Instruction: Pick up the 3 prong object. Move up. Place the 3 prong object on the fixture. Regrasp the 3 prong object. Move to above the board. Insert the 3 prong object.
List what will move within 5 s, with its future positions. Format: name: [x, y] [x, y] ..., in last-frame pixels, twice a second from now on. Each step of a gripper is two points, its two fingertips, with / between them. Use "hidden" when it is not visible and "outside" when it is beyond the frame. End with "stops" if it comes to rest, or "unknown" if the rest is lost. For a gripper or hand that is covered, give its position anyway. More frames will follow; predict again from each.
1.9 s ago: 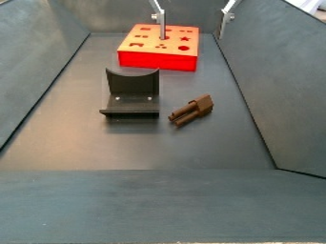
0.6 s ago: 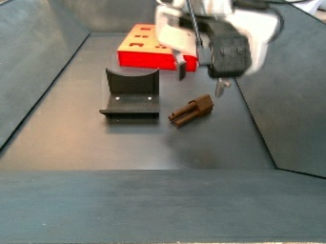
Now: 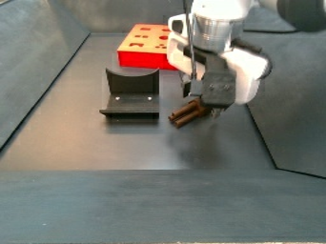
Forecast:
brown three-prong object: [193, 110] [193, 112] [194, 113] [195, 111] [195, 106] [197, 83] [200, 61] [204, 33] [185, 30] [169, 30] [152, 27]
gripper: [186, 97]/[213, 115] [193, 107]/[204, 115] [193, 108]/[205, 116] [194, 109]/[206, 117] [195, 103]/[208, 111] [197, 85]/[210, 94] [200, 64]/[215, 72] [205, 35]/[222, 42] [182, 32]/[200, 38] [161, 33]/[180, 36] [143, 33]/[162, 37]

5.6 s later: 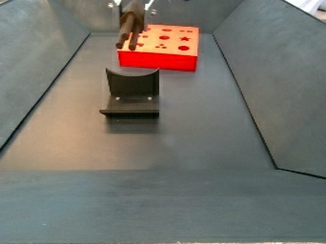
brown three-prong object: [130, 24] [130, 25] [131, 35] [133, 55] [132, 85] stops
gripper: [121, 24]/[141, 28] [120, 23]/[140, 25] [120, 22]/[140, 22] [123, 47]/[141, 46] [123, 77]/[140, 76] [123, 80]/[139, 79] [110, 67]/[147, 67] [104, 39]/[146, 39] [105, 8]/[148, 7] [107, 8]/[149, 5] [107, 10]/[149, 6]

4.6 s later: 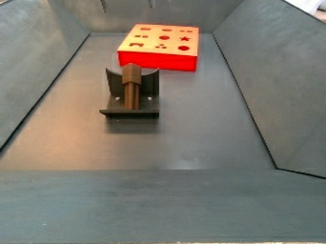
brown three-prong object: [132, 86] [132, 86] [132, 86] [132, 86] [132, 86] [132, 86] [132, 86] [132, 86] [132, 86] [132, 78] [133, 66]
gripper: [106, 8]/[149, 5] [107, 11]/[149, 6] [107, 10]/[151, 7] [107, 8]/[152, 6] [106, 7]/[153, 3] [108, 13]/[153, 9] [113, 44]/[154, 41] [115, 69]/[154, 67] [115, 83]/[152, 81] [126, 82]/[142, 81] [126, 62]/[143, 61]

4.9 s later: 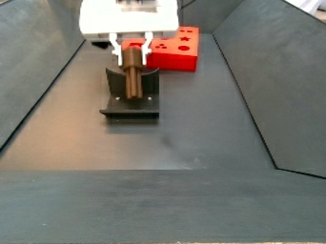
brown three-prong object: [133, 71] [133, 45] [135, 11] hidden hidden hidden hidden hidden hidden hidden [171, 1]
gripper: [126, 67]/[143, 66] [125, 40]/[145, 40] [126, 6]/[147, 6] outside outside outside outside outside outside outside outside

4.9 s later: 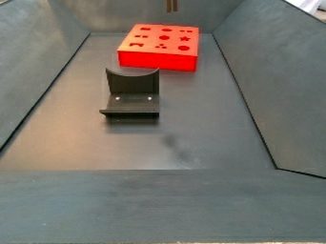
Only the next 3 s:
brown three-prong object: [172, 0] [169, 4] [166, 13] [164, 22] [160, 27] [157, 27] [163, 38]
gripper: outside outside [164, 10]/[169, 13] [160, 16]/[165, 20] [159, 20]/[164, 23] [155, 21]/[160, 25] [161, 31]/[166, 36]

